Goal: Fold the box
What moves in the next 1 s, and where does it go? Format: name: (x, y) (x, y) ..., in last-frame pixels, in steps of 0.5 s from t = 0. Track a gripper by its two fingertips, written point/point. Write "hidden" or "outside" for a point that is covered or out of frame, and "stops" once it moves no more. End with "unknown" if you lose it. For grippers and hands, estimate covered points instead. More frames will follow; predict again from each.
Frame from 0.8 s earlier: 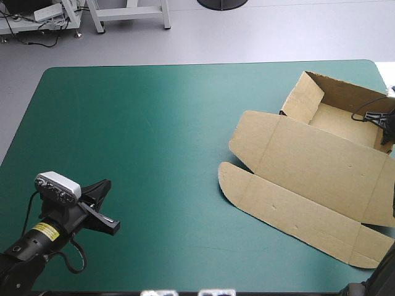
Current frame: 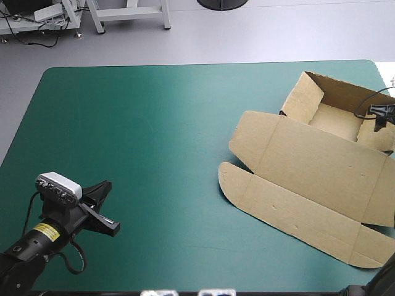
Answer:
left gripper: (109, 184)/(118, 228) (109, 182)/(118, 227) (104, 173)/(115, 221)
right gripper: (376, 131)/(369, 111) (363, 99)/(356, 82) (265, 150)/(272, 125)

